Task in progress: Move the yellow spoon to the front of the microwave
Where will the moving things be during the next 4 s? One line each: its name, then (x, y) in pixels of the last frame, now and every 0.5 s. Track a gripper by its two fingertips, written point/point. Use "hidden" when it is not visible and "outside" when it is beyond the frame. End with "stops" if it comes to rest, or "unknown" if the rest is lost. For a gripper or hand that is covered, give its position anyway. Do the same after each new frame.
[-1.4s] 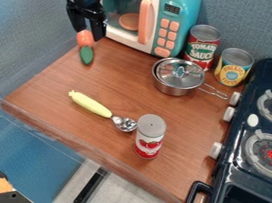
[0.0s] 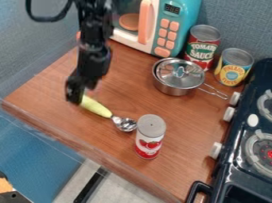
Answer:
yellow-handled spoon: (103, 111) (100, 104) (97, 97) (93, 90) (94, 81) (96, 72) (98, 63) stops
black robot gripper: (91, 88)/(75, 104) (87, 87)/(76, 101) (84, 86)/(77, 98) (80, 84)/(79, 95) (82, 79)/(85, 88) (84, 73)/(92, 80) (87, 67)/(99, 72) (87, 68)/(100, 74) (85, 69)/(102, 75)

